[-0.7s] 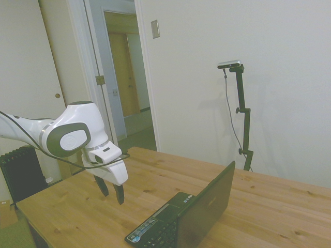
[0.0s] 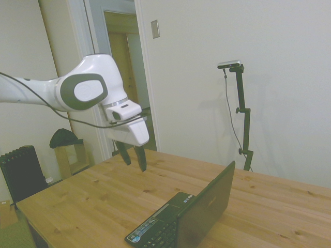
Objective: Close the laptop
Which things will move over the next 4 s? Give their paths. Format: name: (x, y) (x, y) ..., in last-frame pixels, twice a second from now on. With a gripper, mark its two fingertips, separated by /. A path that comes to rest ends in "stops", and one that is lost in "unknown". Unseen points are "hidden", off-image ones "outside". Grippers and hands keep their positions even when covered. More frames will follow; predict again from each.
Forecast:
black laptop: (185, 216) (185, 216) (185, 216) (185, 216) (185, 216) (185, 216) (184, 216) (181, 213) (176, 215)
robot gripper: (129, 165)/(143, 171) (172, 164)/(193, 174) (225, 197)/(258, 219) (230, 210)/(262, 231) (227, 213)/(250, 228) (228, 213)/(239, 221) (219, 206)/(224, 209) (197, 192)/(199, 194) (176, 193)/(178, 194)

